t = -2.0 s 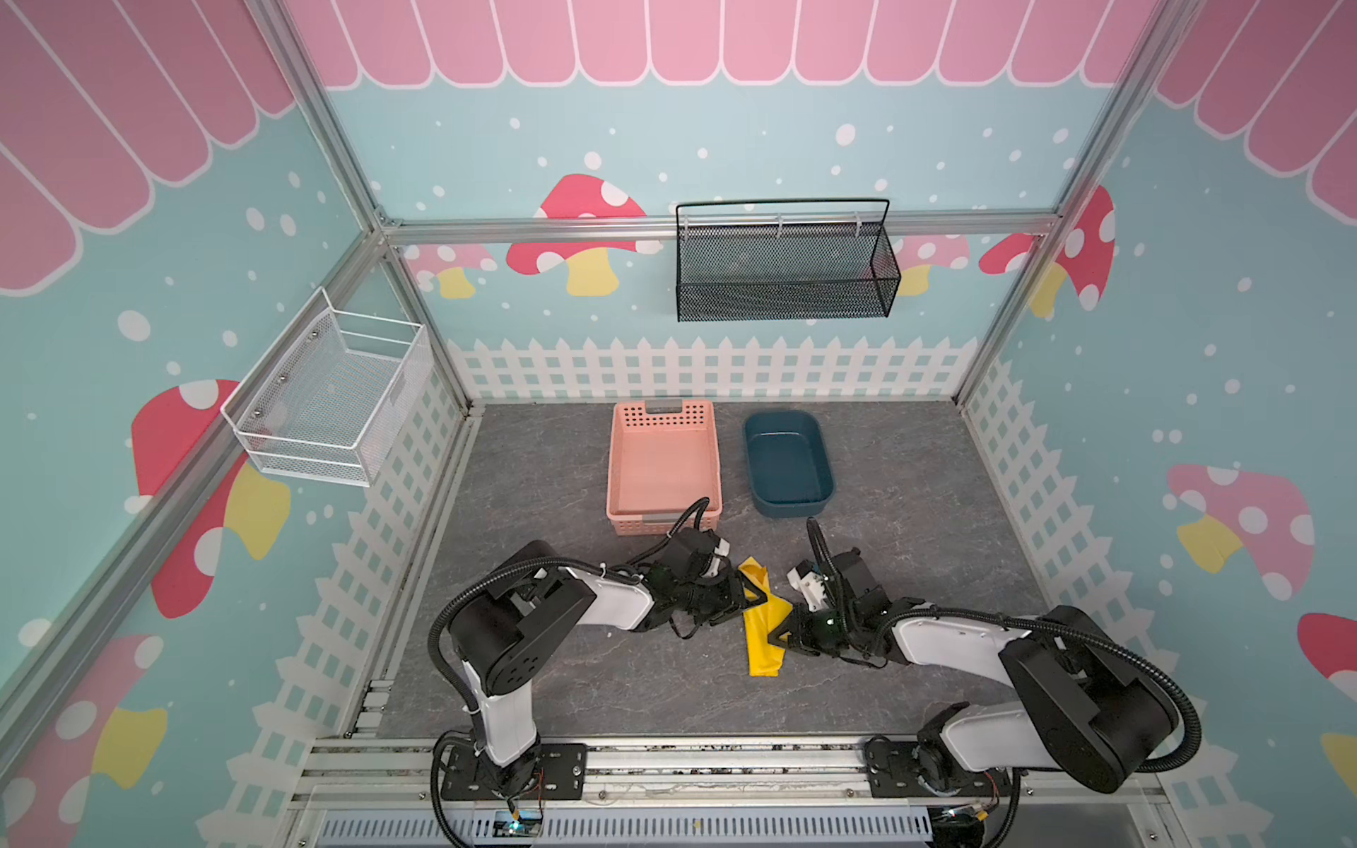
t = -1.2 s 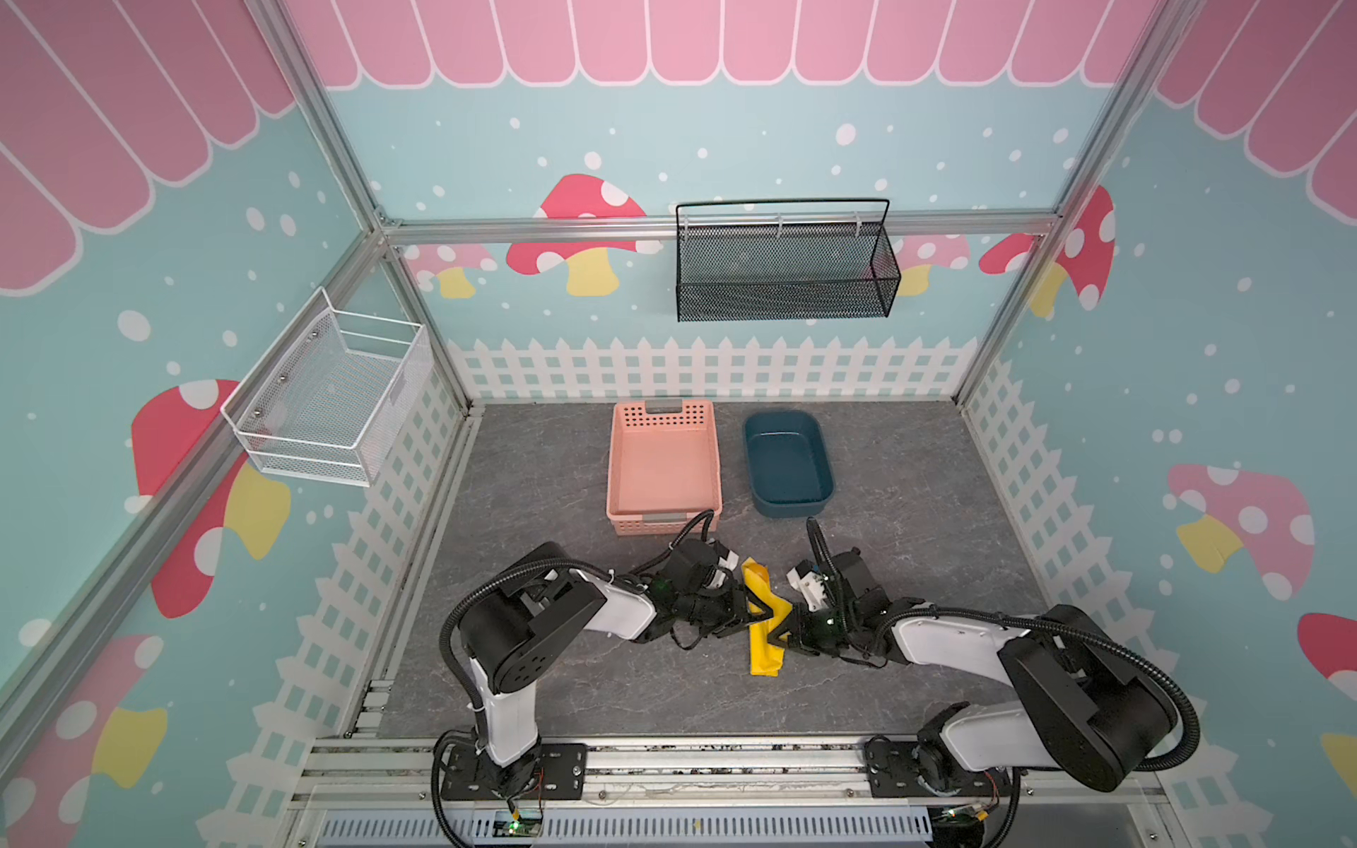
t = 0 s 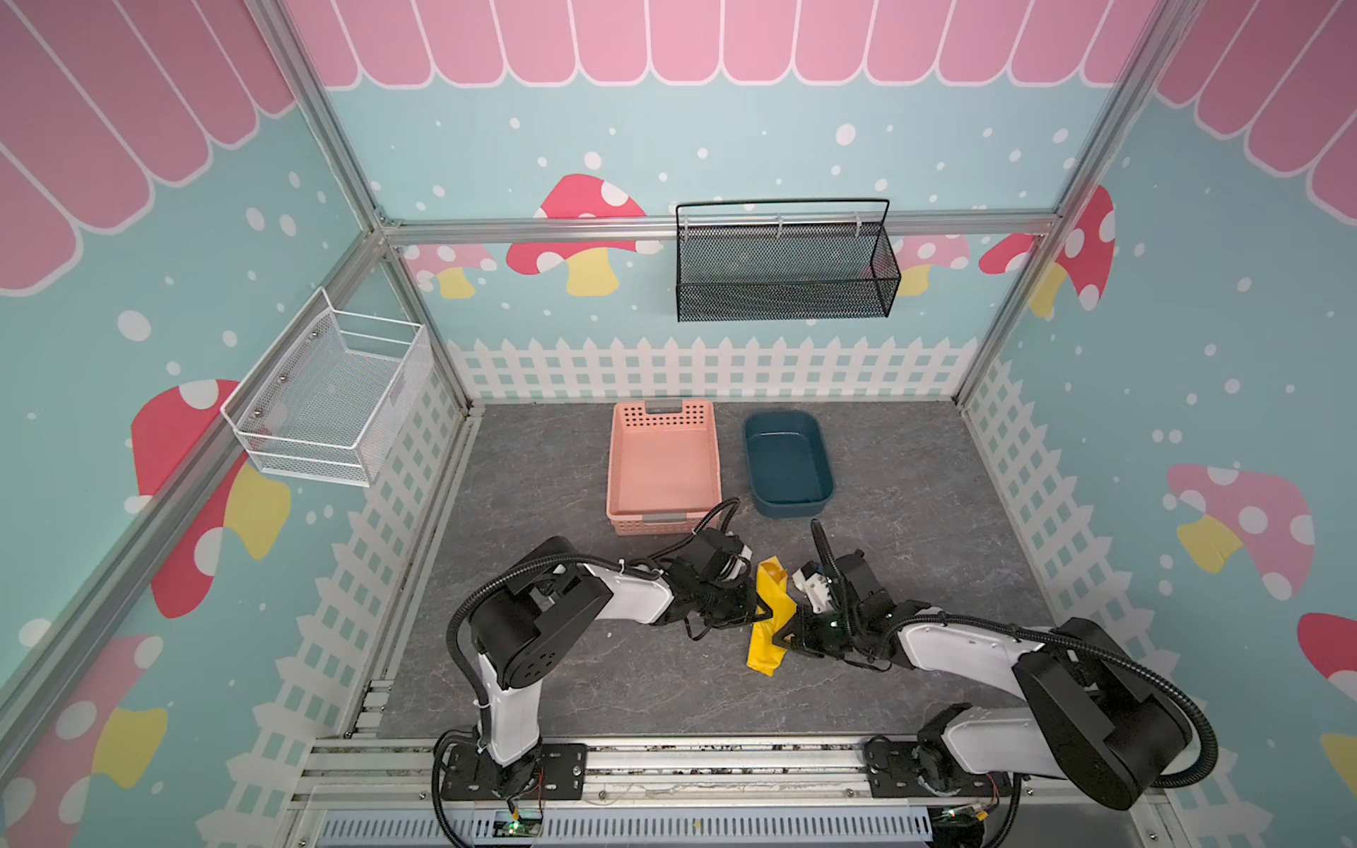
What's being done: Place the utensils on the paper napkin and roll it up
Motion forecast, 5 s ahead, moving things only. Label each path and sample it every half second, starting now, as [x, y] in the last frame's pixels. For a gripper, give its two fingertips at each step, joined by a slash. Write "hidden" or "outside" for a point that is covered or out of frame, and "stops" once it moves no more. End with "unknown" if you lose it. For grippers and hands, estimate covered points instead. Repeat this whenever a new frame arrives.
yellow napkin roll with utensils: [772, 617] [768, 608] [763, 598] [757, 583] [776, 492] [789, 462] [786, 462] [786, 460] [792, 452] [798, 443] [802, 445]
robot's left gripper: [765, 617]/[770, 615] [760, 609]/[763, 608] [752, 596]/[754, 595] [750, 580]/[752, 579] [766, 492]/[768, 492] [781, 466]/[783, 466] [777, 467]/[779, 467] [775, 465]/[781, 466] [762, 457]/[775, 464] [750, 457]/[762, 480] [759, 455]/[767, 485]
robot's right gripper: [774, 640]/[775, 641] [785, 632]/[787, 633] [789, 618]/[794, 620] [789, 610]/[796, 612] [788, 542]/[805, 537] [777, 522]/[786, 511] [779, 517]/[782, 512] [781, 513]/[782, 512] [793, 495]/[793, 494] [795, 500]/[795, 498] [798, 514]/[798, 512]

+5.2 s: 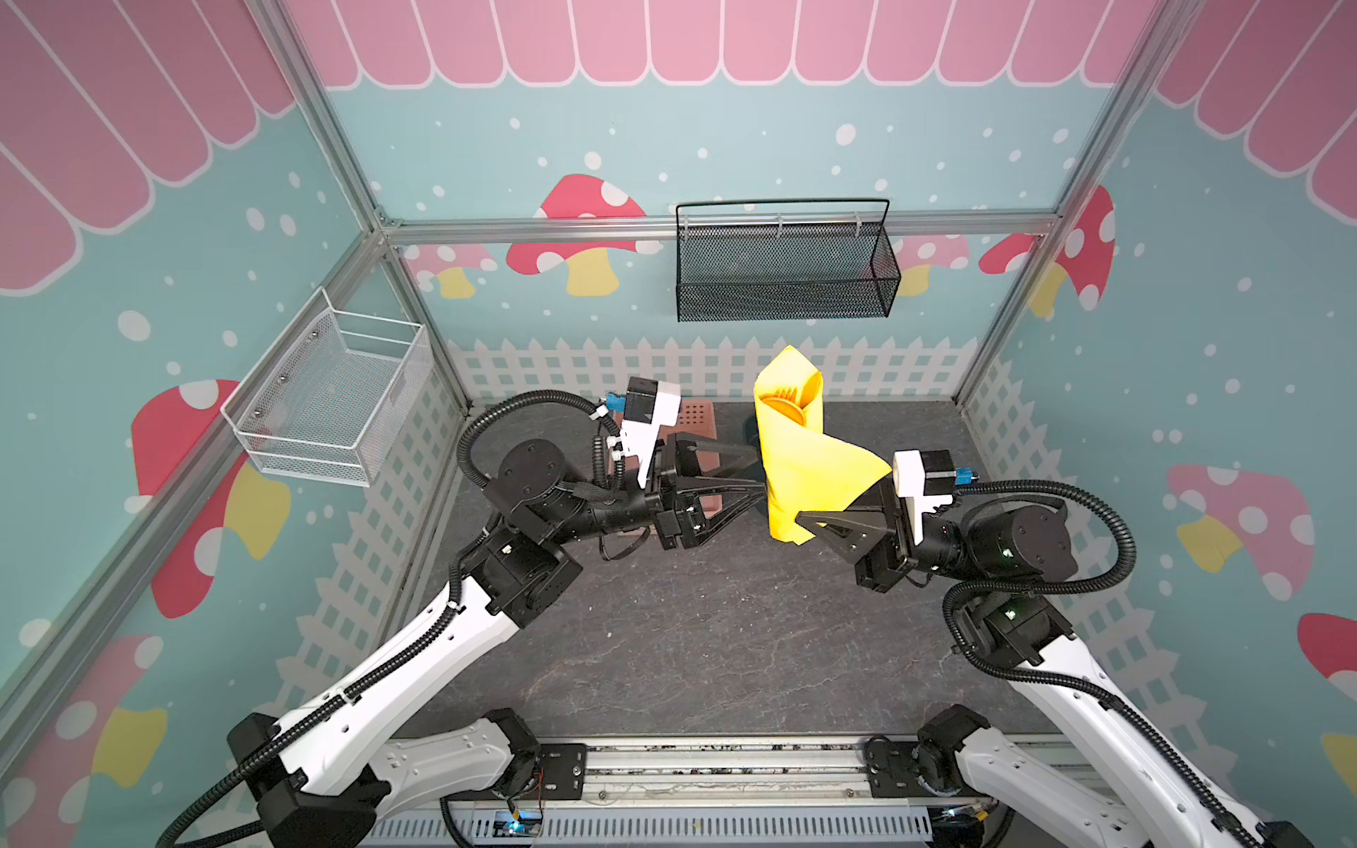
robot's left gripper: [757, 456]/[765, 490] [771, 459]/[778, 496] [778, 464]/[783, 481] [790, 463]/[798, 488] [787, 448]/[794, 469] [796, 446]/[801, 460] [800, 450]/[802, 456] [797, 450]/[800, 455] [793, 450]/[796, 456] [794, 453]/[797, 459] [800, 460]/[801, 466]
robot's right gripper: [799, 512]/[799, 510] [790, 513]/[790, 511] [787, 525]/[786, 523] [787, 522]/[787, 520] [787, 523]/[786, 521] [786, 524]/[786, 522] [785, 522]/[785, 520] [810, 513]/[811, 485] [837, 474]/[839, 464] [838, 463]/[838, 462] [813, 457]/[814, 456]

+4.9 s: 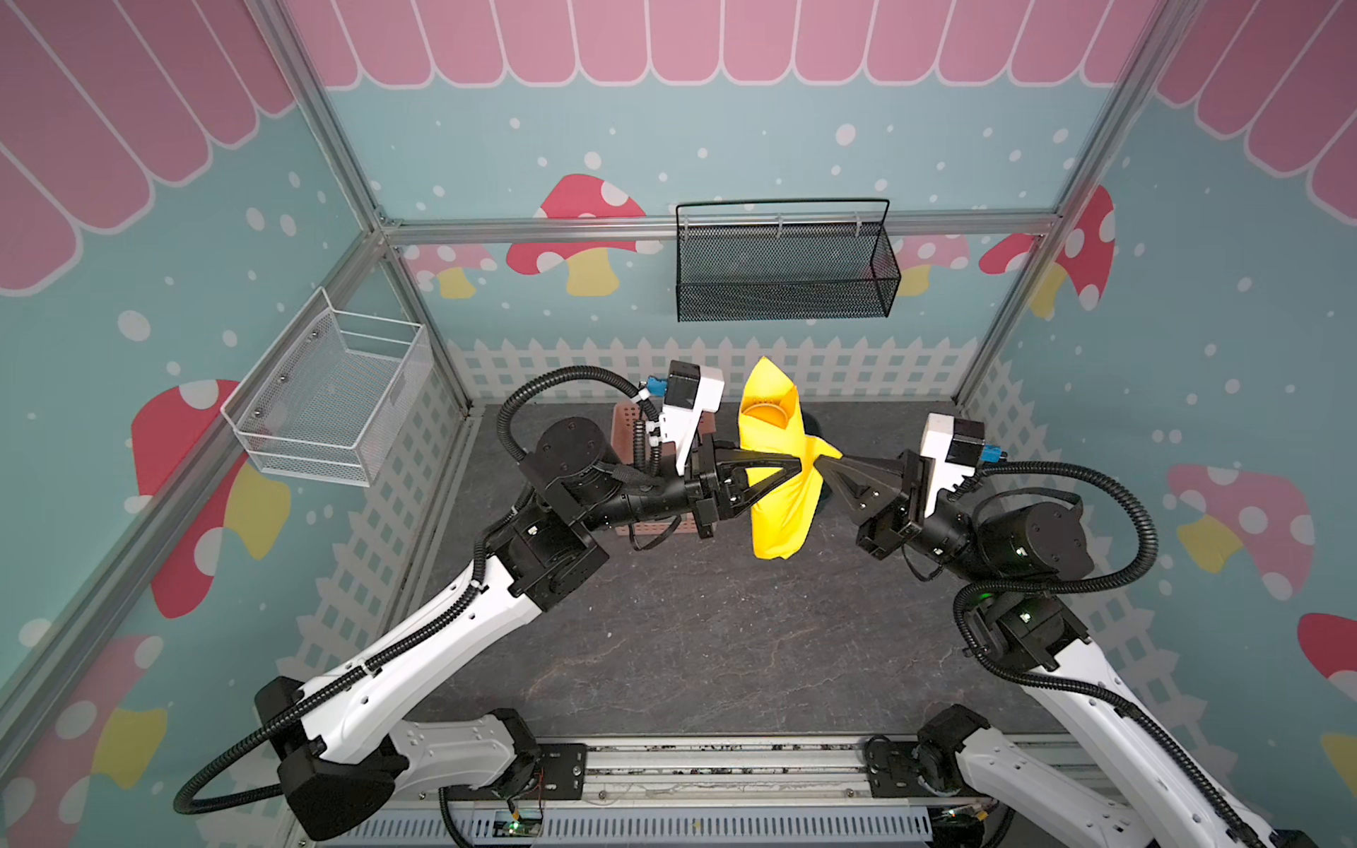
robot's right gripper: [819, 457]/[819, 455] [806, 467]/[808, 458] [838, 476]/[844, 454] [795, 486]/[799, 463] [789, 496]/[792, 472] [797, 495]/[797, 493] [791, 505]/[791, 504] [813, 507]/[814, 506] [801, 503]/[805, 483] [792, 503]/[797, 479] [793, 509]/[794, 479]

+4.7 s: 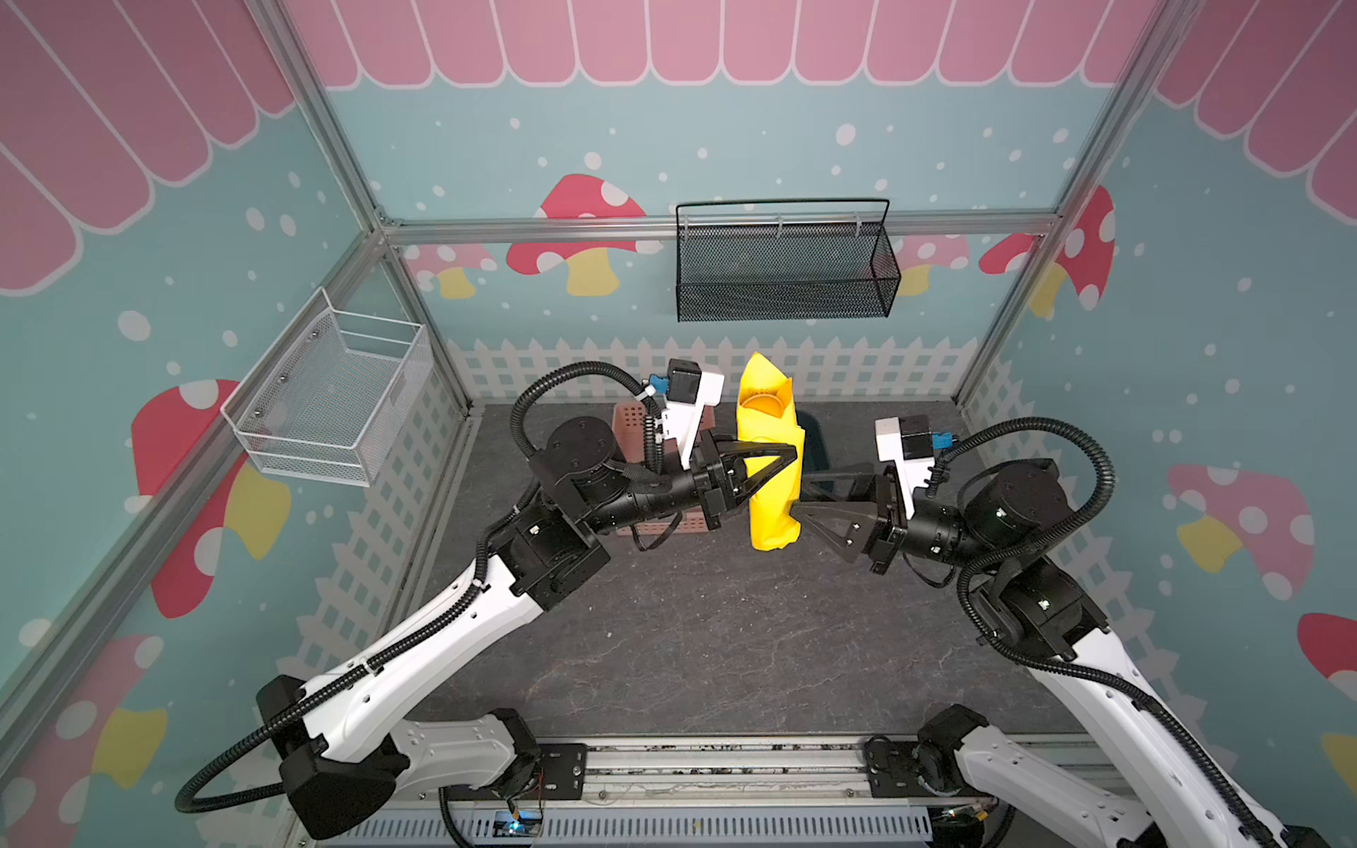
robot's left gripper: [792, 447]/[795, 452] [800, 451]/[803, 456] [806, 451]/[808, 455] [809, 448]/[812, 452] [810, 449]/[813, 454] [782, 442]/[792, 460] [778, 453]/[791, 487] [811, 474]/[819, 495] [814, 479]/[816, 485] [812, 475]/[813, 479] [807, 470]/[809, 474]
robot's right gripper: [791, 506]/[795, 480] [789, 507]/[790, 478] [785, 511]/[784, 487] [779, 509]/[777, 493] [769, 502]/[769, 495] [768, 511]/[767, 505] [770, 514]/[769, 507] [766, 518]/[765, 511] [766, 518]/[765, 512] [771, 536]/[768, 516] [772, 536]/[772, 533]

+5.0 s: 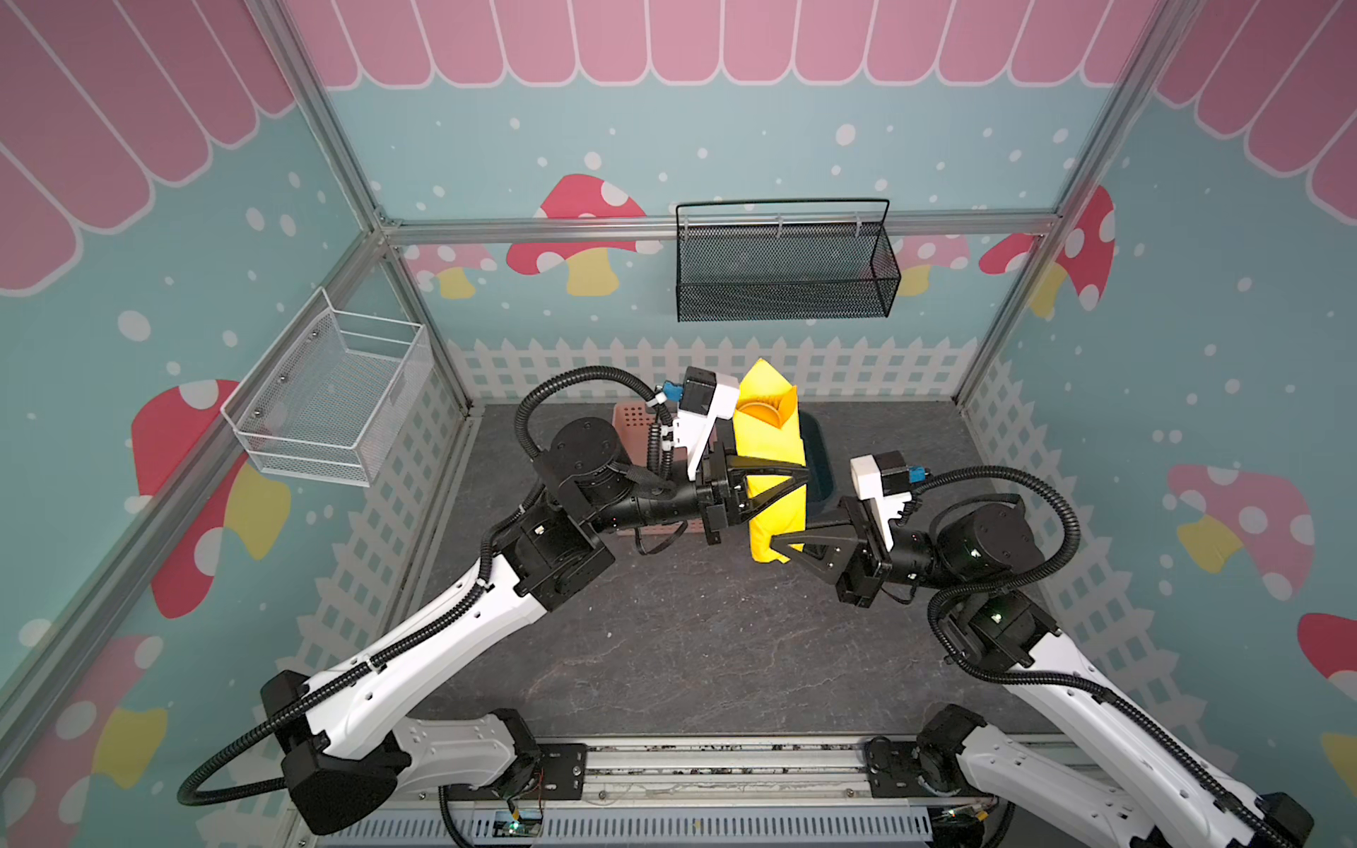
yellow napkin roll with utensils: [772, 462] [772, 462] [772, 460] [772, 458] [741, 442] [701, 424] [684, 428] [684, 444] [690, 457] [694, 464] [695, 471]
robot's left gripper: [807, 470]/[809, 474] [791, 477]/[795, 491] [786, 480]/[791, 494] [783, 480]/[785, 486] [752, 459]/[754, 462] [707, 434]/[709, 435] [684, 437]/[687, 437] [688, 447]/[691, 446] [691, 460]/[693, 459] [694, 465]/[696, 463] [695, 474]/[697, 472]

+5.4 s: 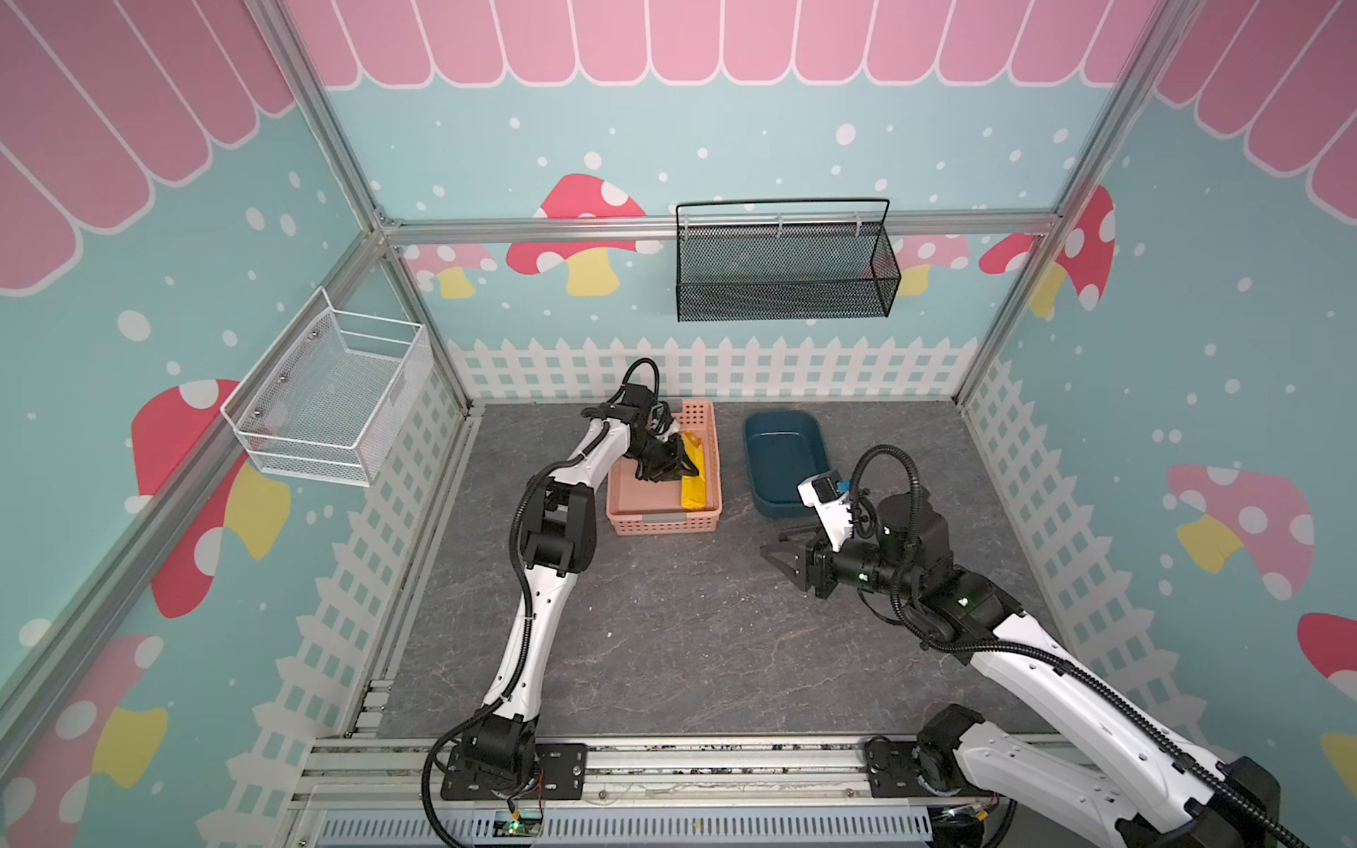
robot's left gripper: [691, 476]/[696, 473] [680, 473]/[694, 466] [662, 471]/[697, 458] [652, 473]/[691, 459] [620, 451]/[665, 442] [534, 490]/[586, 477] [505, 516]/[558, 503] [512, 509]/[563, 500] [523, 503]/[574, 498] stops
robot's right gripper: [762, 549]/[776, 536] [761, 550]/[776, 537] [760, 549]/[780, 533] [764, 540]/[805, 516] [775, 525]/[822, 504] [822, 507]/[875, 497] [879, 521]/[934, 525] [895, 515]/[951, 522] [881, 510]/[937, 510] stops

